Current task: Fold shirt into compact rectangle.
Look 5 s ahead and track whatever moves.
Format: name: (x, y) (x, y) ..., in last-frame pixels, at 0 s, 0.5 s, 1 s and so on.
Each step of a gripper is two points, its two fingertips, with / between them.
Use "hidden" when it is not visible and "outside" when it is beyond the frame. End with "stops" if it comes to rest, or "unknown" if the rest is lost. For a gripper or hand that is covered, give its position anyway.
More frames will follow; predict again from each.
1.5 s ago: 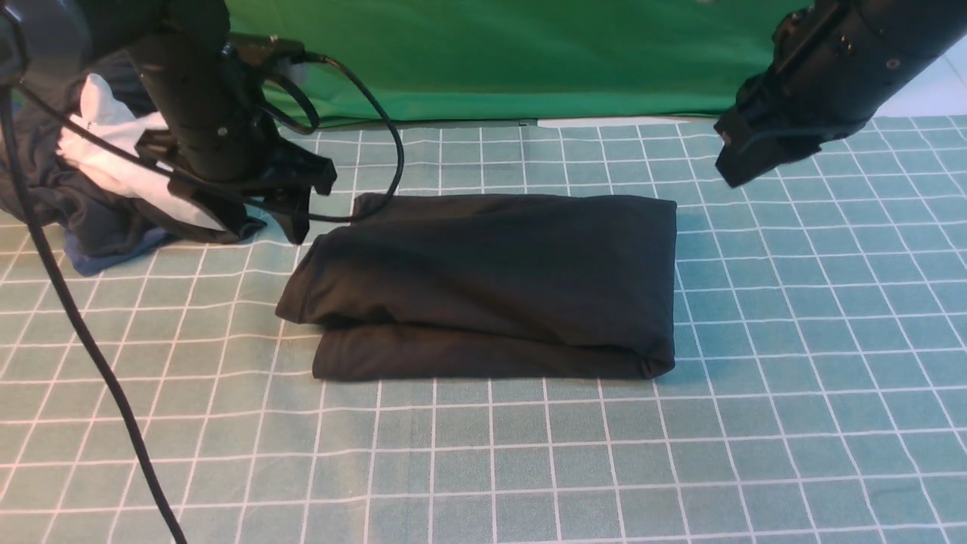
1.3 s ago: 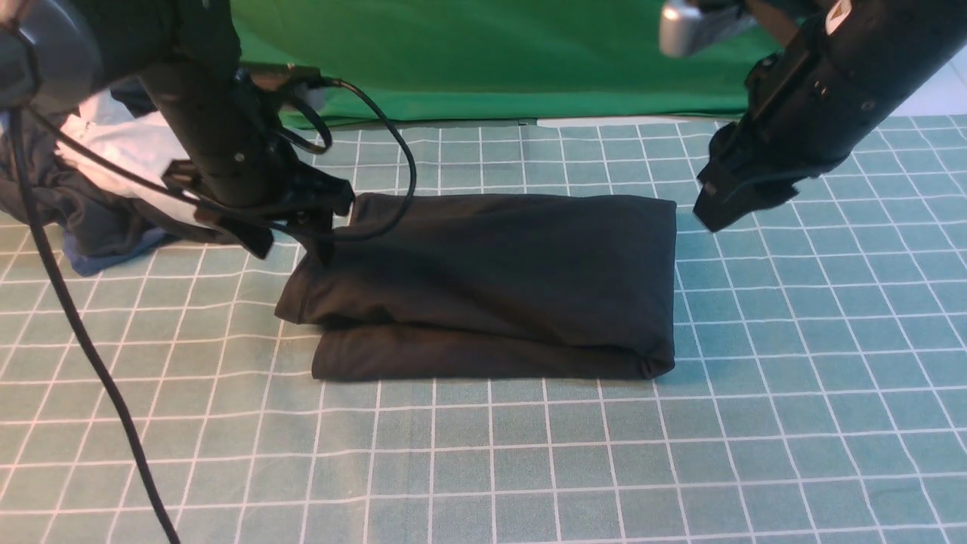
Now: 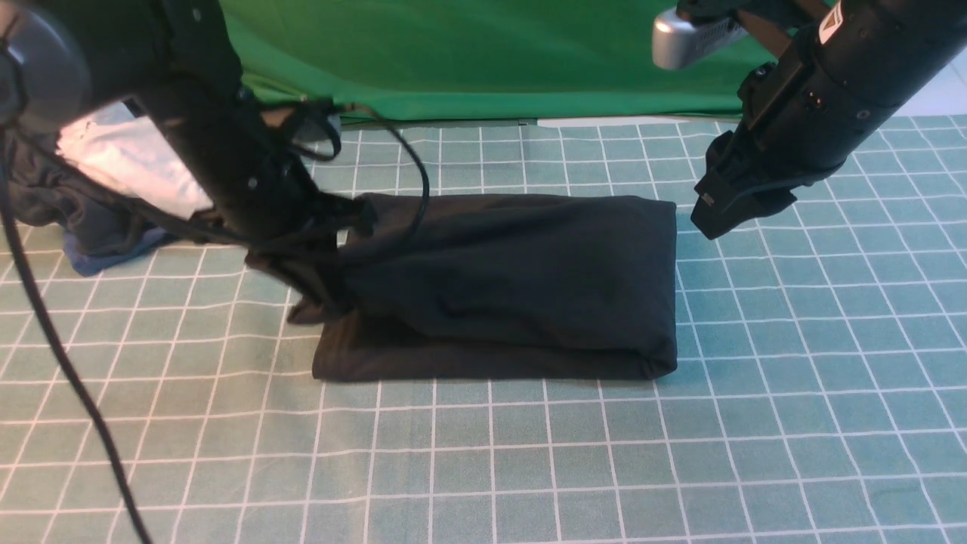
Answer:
robot's left gripper: (330, 294)/(332, 294) (301, 334)/(312, 335) (255, 182)/(319, 188) (416, 270)/(418, 270) (379, 308)/(380, 308) (373, 290)/(374, 290) (363, 226)/(364, 226) (289, 155)/(291, 155) (224, 140)/(226, 140) (195, 296)/(196, 296) (88, 351)/(90, 351)
robot's right gripper: (706, 224)/(727, 208) (703, 219)/(725, 203) (704, 219)/(725, 203) (698, 208)/(719, 192) (703, 201)/(707, 198) (638, 257)/(640, 256) (625, 281)/(627, 280) (647, 361)/(650, 360) (711, 263)/(716, 260) (687, 257)/(729, 247) (738, 153)/(745, 150)

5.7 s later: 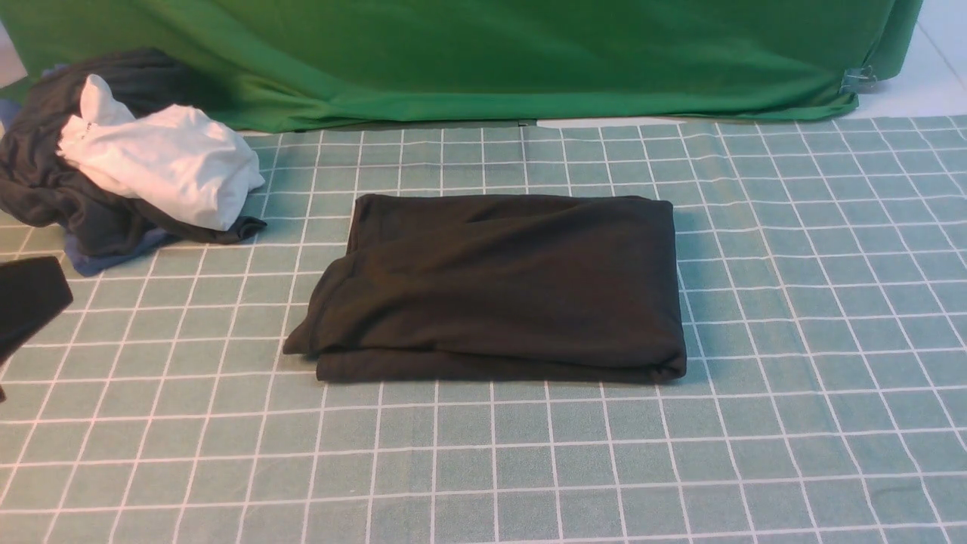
robot's left gripper: (44, 281)/(46, 281) (41, 270)/(43, 270) (39, 268)/(41, 268) outside (25, 395)/(27, 395) (57, 456)/(58, 456) stops

